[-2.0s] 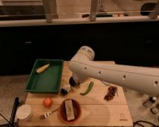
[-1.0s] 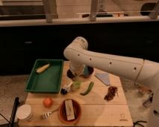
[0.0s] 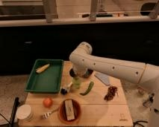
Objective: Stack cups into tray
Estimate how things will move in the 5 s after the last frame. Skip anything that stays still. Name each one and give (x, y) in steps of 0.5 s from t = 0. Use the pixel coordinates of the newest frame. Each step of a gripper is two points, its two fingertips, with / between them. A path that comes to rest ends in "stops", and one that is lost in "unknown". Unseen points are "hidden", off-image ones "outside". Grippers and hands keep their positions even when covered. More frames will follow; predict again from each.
dark cup: (74, 73) (74, 73) (75, 74) (75, 75) (75, 75) (75, 77) (78, 81) stops
robot's right gripper: (80, 76)/(79, 77) (80, 77)/(79, 77) (80, 78)/(79, 78) (81, 79)/(80, 79) (85, 79)/(75, 80) (88, 79)/(71, 80) (88, 79)/(71, 80) (86, 79)/(69, 81) (85, 79)/(68, 81) (83, 80)/(73, 81) (80, 81)/(78, 81)

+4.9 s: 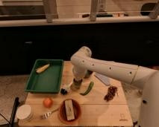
robot's right gripper: (80, 81)/(77, 81) (80, 80)/(79, 80) (81, 80)/(80, 80) (83, 79)/(78, 80) (86, 77)/(72, 80) (85, 77)/(70, 80) (84, 78)/(69, 81) (84, 81)/(69, 82) (85, 84)/(70, 84) (84, 85)/(70, 85) (79, 85)/(74, 85)

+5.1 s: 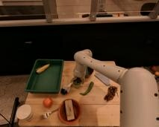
robot's right gripper: (79, 85)/(75, 85) (78, 84)/(77, 84) (78, 83)/(77, 83) (80, 82)/(76, 82) (84, 80)/(71, 81) (85, 80)/(69, 81) (86, 80)/(70, 81) (87, 81)/(71, 82) (88, 82)/(73, 82) (87, 82)/(72, 83) (86, 83)/(71, 84)

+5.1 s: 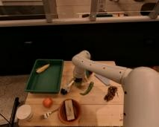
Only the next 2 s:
robot's right gripper: (85, 83)/(70, 84) (85, 83)/(70, 83) (81, 83)/(74, 84) (78, 83)/(77, 83) (77, 82)/(76, 82)

